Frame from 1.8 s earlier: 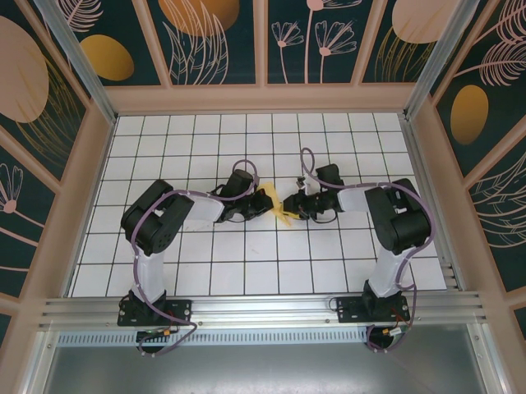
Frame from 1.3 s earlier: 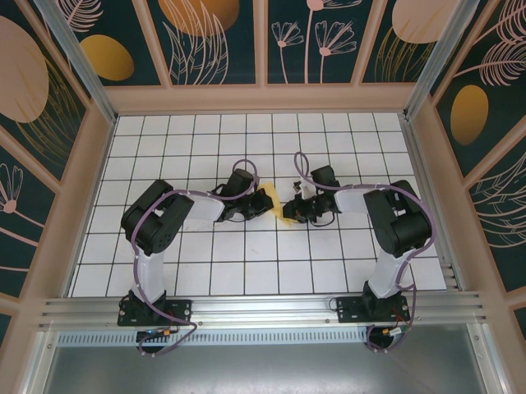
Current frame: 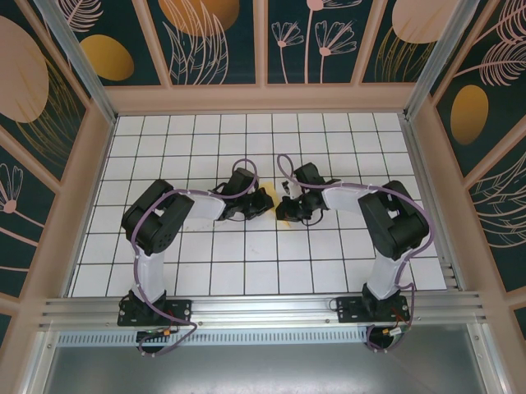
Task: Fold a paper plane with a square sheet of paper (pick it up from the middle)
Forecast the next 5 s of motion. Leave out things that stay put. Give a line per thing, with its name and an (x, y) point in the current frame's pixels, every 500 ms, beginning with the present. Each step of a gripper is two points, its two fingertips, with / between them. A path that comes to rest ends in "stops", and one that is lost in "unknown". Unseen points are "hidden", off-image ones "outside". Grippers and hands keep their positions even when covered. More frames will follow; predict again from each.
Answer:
robot's right gripper: (277, 218)/(278, 218) (279, 218)/(280, 218) (282, 220)/(283, 220) (283, 222)/(284, 222) (284, 222)/(285, 222) (287, 224)/(289, 225) (291, 228)/(292, 228) (283, 217)/(284, 217) stops

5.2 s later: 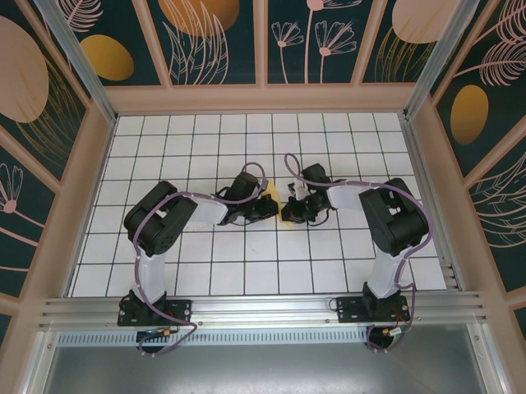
yellow folded paper: (274, 200) (274, 200) (273, 200) (273, 199) (273, 199) (273, 199) (273, 200) (272, 201) (269, 202) (268, 198) (277, 190)
robot's left gripper: (278, 211)/(279, 211) (276, 208)/(278, 208) (262, 194)/(264, 194) (259, 190)/(260, 190) (242, 179)/(244, 179) (237, 176)/(245, 173) (259, 190)/(275, 187) (264, 193)/(277, 193) (259, 196)/(266, 196) (258, 197)/(259, 197) (268, 180)/(269, 180)
robot's right gripper: (282, 220)/(283, 220) (283, 221)/(283, 221) (283, 221)/(283, 221) (283, 221)/(283, 221) (283, 220)/(283, 220) (281, 186)/(291, 188) (309, 176)/(325, 182) (315, 177)/(330, 184) (314, 177)/(329, 184) (313, 178)/(328, 185) (312, 174)/(324, 181)

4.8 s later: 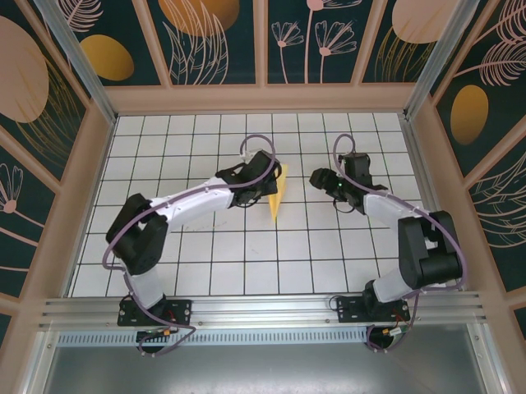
yellow folded paper: (275, 188) (280, 194) (283, 198) (280, 201) (278, 203) (278, 204) (280, 204) (281, 204) (282, 205) (283, 205) (289, 199)
robot's left gripper: (265, 182)/(265, 182) (276, 188)/(277, 188) (271, 197)/(272, 197) (270, 199)/(271, 199) (269, 202)/(269, 202) (269, 201)/(269, 201) (269, 202)/(270, 201) (272, 201)/(273, 201) (272, 201)/(273, 201) (272, 202)/(273, 201) (250, 191)/(262, 185)
robot's right gripper: (313, 178)/(326, 185) (298, 180)/(306, 184) (285, 189)/(293, 192) (278, 191)/(287, 194) (280, 198)/(291, 202) (274, 204)/(285, 207) (272, 211)/(284, 214) (277, 213)/(286, 214) (281, 212)/(287, 213) (283, 211)/(286, 212) (294, 198)/(295, 198)

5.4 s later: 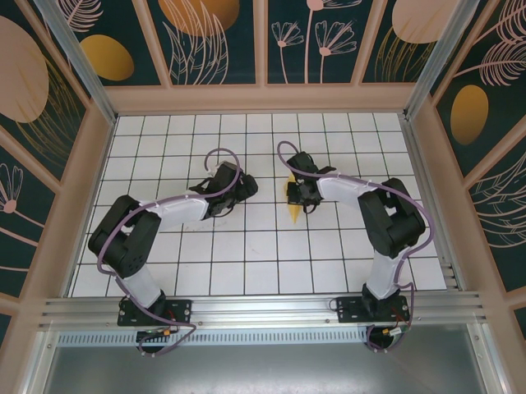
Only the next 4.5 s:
yellow folded paper: (293, 194) (291, 193) (291, 191) (292, 189) (279, 179) (265, 168) stops
robot's left gripper: (231, 195)/(251, 185) (226, 197)/(250, 185) (224, 198)/(248, 186) (223, 198)/(247, 187) (209, 192)/(233, 179) (204, 197)/(228, 184) (202, 186)/(226, 173) (162, 169)/(190, 156) (129, 189)/(157, 177) (135, 180)/(164, 173)
robot's right gripper: (296, 199)/(298, 199) (292, 198)/(296, 199) (295, 195)/(295, 196) (294, 195)/(295, 195) (274, 169)/(275, 169) (266, 172)/(268, 172) (258, 164)/(271, 165) (327, 129)/(351, 138) (373, 177)/(398, 190) (361, 177)/(387, 183)

